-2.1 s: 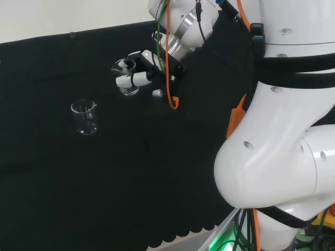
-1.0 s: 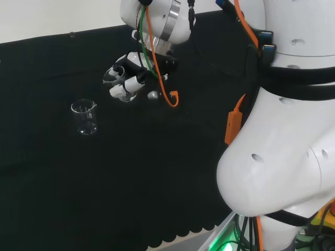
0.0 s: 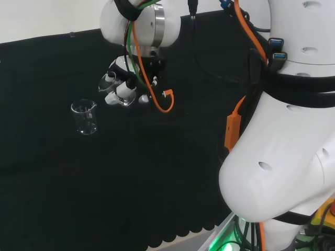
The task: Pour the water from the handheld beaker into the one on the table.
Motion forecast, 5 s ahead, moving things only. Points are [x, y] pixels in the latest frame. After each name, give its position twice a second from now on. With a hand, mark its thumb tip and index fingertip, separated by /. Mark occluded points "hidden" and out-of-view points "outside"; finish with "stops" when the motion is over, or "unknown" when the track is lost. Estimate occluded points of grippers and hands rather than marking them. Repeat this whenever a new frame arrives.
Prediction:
clear glass beaker: [117, 89] [111, 90] [105, 92] [101, 94] [99, 94] [100, 93] stops
white and black robot hand: [107, 101]/[107, 78] [100, 102]/[101, 80] [95, 105]/[95, 82] [91, 108]/[90, 84] [90, 109]/[89, 84] [92, 108]/[90, 83] [94, 107]/[92, 82] [96, 107]/[93, 82] [97, 108]/[94, 82] stops

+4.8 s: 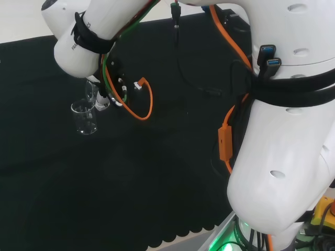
clear glass beaker: [103, 93] [102, 94] [101, 94] [100, 95] [99, 95] [98, 95] [97, 96] [96, 95] [95, 95] stops
white and black robot hand: [98, 109]/[94, 83] [98, 110]/[93, 84] [97, 110]/[92, 85] [97, 110]/[92, 85] [96, 110]/[91, 86] [96, 110]/[91, 86] [96, 111]/[90, 87] [95, 111]/[88, 87] [95, 111]/[87, 87] stops

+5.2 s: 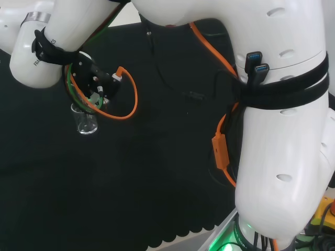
clear glass beaker: [92, 94] [93, 94] [92, 94] [92, 94] [93, 94] [93, 92] [96, 91] [98, 88] [98, 84] [97, 81] [97, 79]
white and black robot hand: [93, 110]/[84, 86] [94, 110]/[85, 86] [93, 109]/[84, 86] [92, 109]/[84, 86] [93, 109]/[85, 86] [94, 108]/[86, 85] [95, 106]/[88, 83] [97, 104]/[90, 79] [95, 101]/[89, 75] [92, 97]/[87, 71] [91, 95]/[86, 69]

